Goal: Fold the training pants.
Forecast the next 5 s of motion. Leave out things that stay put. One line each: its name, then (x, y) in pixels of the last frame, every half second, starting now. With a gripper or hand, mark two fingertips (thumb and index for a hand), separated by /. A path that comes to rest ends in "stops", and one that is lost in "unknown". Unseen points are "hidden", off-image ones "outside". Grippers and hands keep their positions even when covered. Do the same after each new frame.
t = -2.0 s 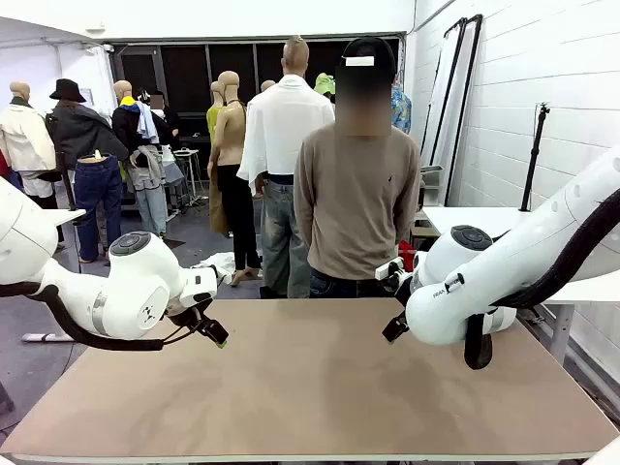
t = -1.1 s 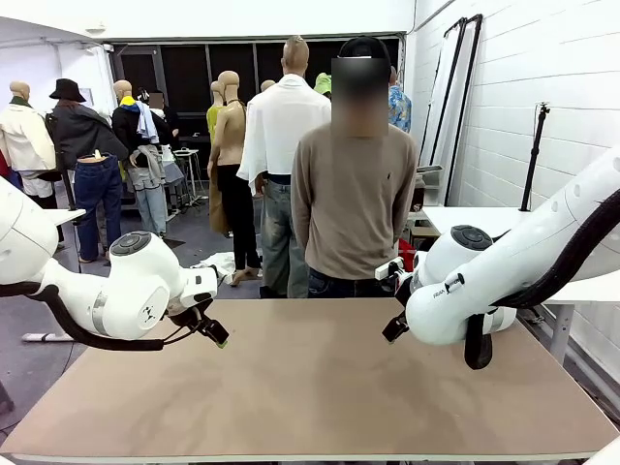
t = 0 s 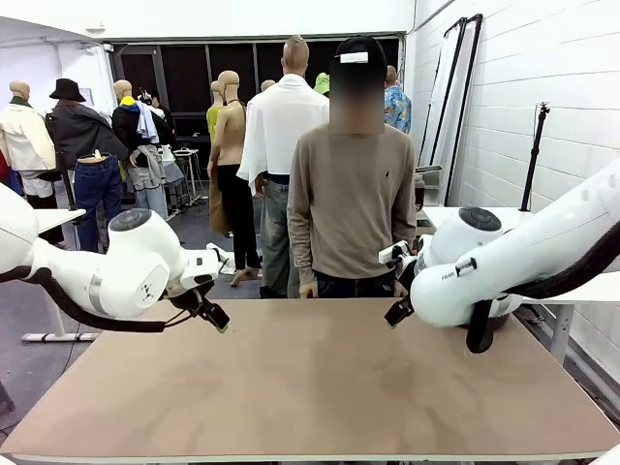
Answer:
grey training pants: hidden (479, 281) (479, 281) (479, 281) (479, 281) (479, 281) (479, 281) (479, 281) (472, 267) (460, 243) (448, 220)
hand on the left: (315, 296)/(307, 304) (316, 297)/(309, 306) (308, 298)/(301, 307) (309, 299)/(302, 307) (309, 299)/(302, 308) (307, 299)/(300, 308) (305, 298)/(298, 307) (303, 298)/(296, 306) (327, 266)/(323, 273) (368, 213)/(369, 218) (408, 160)/(415, 162)
hand on the right: (395, 294)/(400, 302) (395, 295)/(401, 303) (393, 295)/(398, 304) (393, 295)/(398, 304) (394, 295)/(398, 304) (402, 293)/(407, 302) (441, 282)/(449, 288) (480, 272)/(491, 275) (478, 240)/(489, 243) (448, 194)/(457, 198) (419, 148)/(425, 153)
robot's left gripper: (224, 331)/(199, 315) (217, 301)/(192, 285) (208, 284)/(186, 266) (212, 284)/(202, 262) (214, 283)/(213, 259) (219, 281)/(218, 258) stops
robot's right gripper: (417, 310)/(391, 326) (420, 276)/(395, 292) (422, 256)/(400, 275) (410, 249)/(395, 270) (401, 243)/(391, 267) stops

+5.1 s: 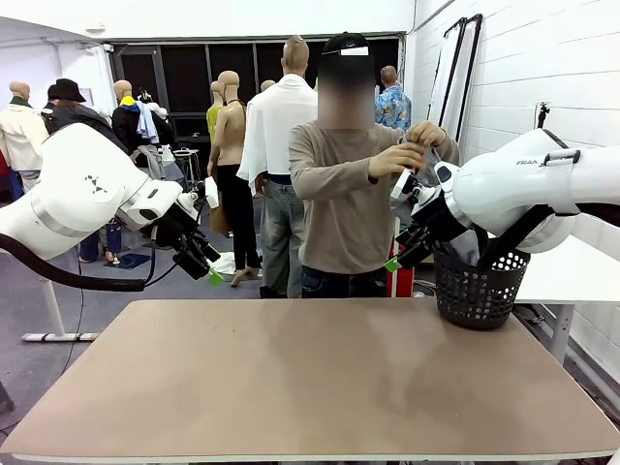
grey training pants: (446, 215) (436, 167) (425, 109) (385, 117) (318, 166) (291, 193) (282, 183) (276, 183) (301, 218) (327, 259) (325, 237)
black perforated laundry basket: (480, 286) (480, 286) (480, 286) (480, 286) (477, 283) (472, 277) (458, 269) (472, 286) (476, 291) stops
hand on the left: (417, 149)/(424, 151) (418, 82)/(425, 84) (403, 12)/(409, 15) outside (262, 36)/(263, 33) (221, 91)/(219, 89) (218, 58)/(214, 54) (255, 51)/(255, 47) (306, 118)/(311, 118) (314, 188)/(319, 193) (295, 159)/(298, 171)
hand on the right: (413, 139)/(418, 144) outside (437, 107)/(435, 118) (381, 65)/(378, 78) (339, 148)/(328, 154) (371, 202)/(352, 214) outside (455, 268)/(465, 278) (414, 228)/(417, 238) (350, 206)/(347, 216) (364, 159)/(361, 169)

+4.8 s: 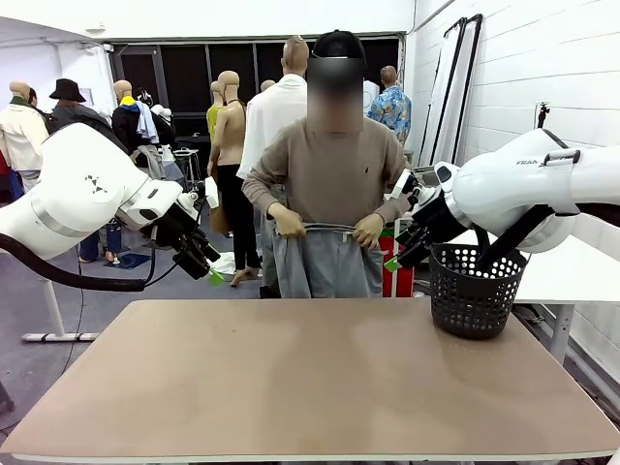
grey training pants: (327, 276) (323, 179) (323, 235) (331, 210) (340, 215) (343, 223) (338, 226) (340, 226) (339, 229) (336, 236) (335, 237)
hand on the left: (301, 226)/(305, 234) (286, 60)/(288, 75) (286, 114)/(286, 127) (285, 98)/(289, 95) (294, 122)/(303, 114) (312, 141)/(327, 135) (322, 146)/(335, 142) (316, 146)/(324, 147) (317, 148)/(325, 151) (329, 156)/(342, 156) (323, 158)/(333, 164)
hand on the right: (356, 230)/(353, 238) (376, 54)/(373, 66) (379, 113)/(376, 126) (377, 113)/(373, 103) (371, 130)/(368, 116) (357, 145)/(350, 134) (352, 150)/(349, 141) (358, 147)/(357, 151) (359, 153)/(357, 158) (350, 166)/(344, 157) (345, 163)/(341, 155)

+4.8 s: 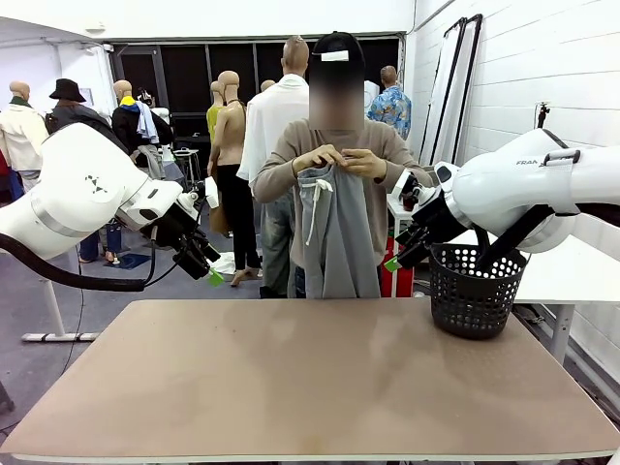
grey training pants: (338, 238) (331, 235) (325, 232) (335, 235) (328, 234) (317, 232) (311, 233) (306, 224) (305, 213) (311, 227) (316, 240)
hand on the left: (330, 160)/(344, 164) (313, 156)/(317, 164) (295, 152)/(291, 165) (316, 159)/(327, 145) (322, 154)/(329, 150) (320, 151)/(321, 162) (316, 158)/(318, 170) (313, 146)/(311, 156) (317, 134)/(308, 137) (321, 146)/(317, 156) (325, 162)/(322, 177)
hand on the right: (345, 165)/(341, 153) (345, 159)/(341, 157) (346, 154)/(341, 161) (344, 155)/(339, 154) (338, 154)/(334, 150) (333, 154)/(330, 148) (348, 177)/(346, 174) (381, 255)/(383, 264) (396, 284)/(398, 294) (401, 284)/(403, 294) (404, 285)/(407, 294)

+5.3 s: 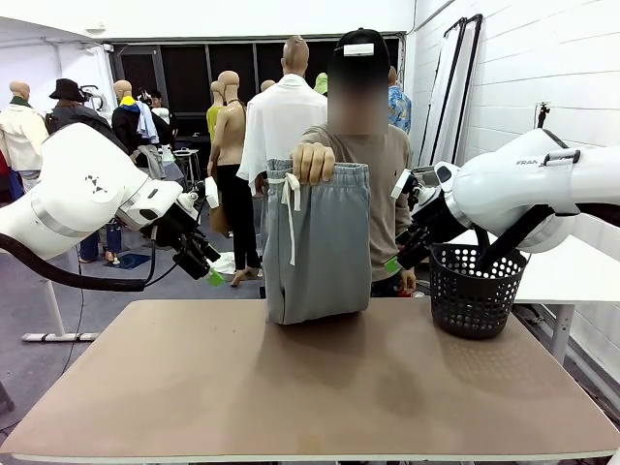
hand on the left: (330, 164)/(326, 179) (334, 164)/(330, 180) (338, 163)/(335, 178) stops
robot's left gripper: (219, 282)/(218, 259) (219, 282)/(218, 259) (225, 278)/(226, 254) (231, 274)/(236, 249) (234, 269)/(238, 244) (236, 265)/(240, 241) (241, 261)/(246, 233) (250, 245)/(253, 218) (256, 239)/(258, 212) (256, 239)/(258, 212) (265, 231)/(264, 206)
robot's right gripper: (398, 244)/(388, 266) (398, 244)/(388, 266) (396, 237)/(388, 261) (389, 235)/(388, 260) (384, 235)/(385, 259) (384, 232)/(384, 257) (384, 225)/(385, 250) (380, 215)/(380, 241) (380, 212)/(380, 238) (380, 212)/(380, 239) (379, 202)/(377, 227)

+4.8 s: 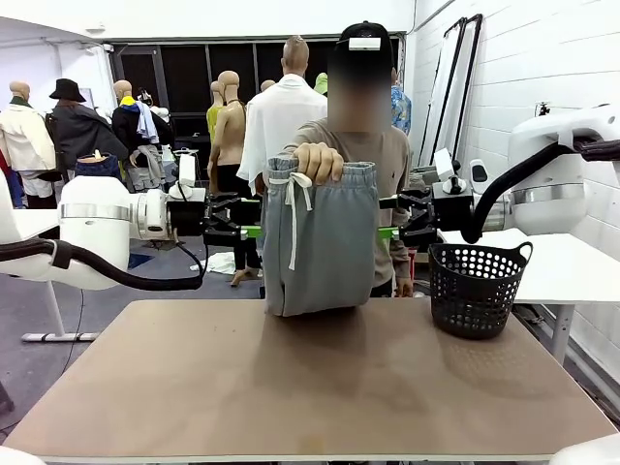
robot's left gripper: (260, 232)/(259, 207) (271, 229)/(270, 203) (277, 215)/(275, 191) (286, 211)/(282, 190) (289, 212)/(285, 191) (291, 213)/(287, 193) (298, 213)/(295, 195) (302, 203)/(300, 195) stops
robot's right gripper: (379, 208)/(379, 234) (375, 196)/(374, 221) (369, 193)/(369, 219) (365, 193)/(366, 218) (358, 192)/(358, 216) (353, 188)/(352, 210) (349, 190)/(348, 208) (344, 197)/(343, 202) (343, 203)/(343, 204) stops

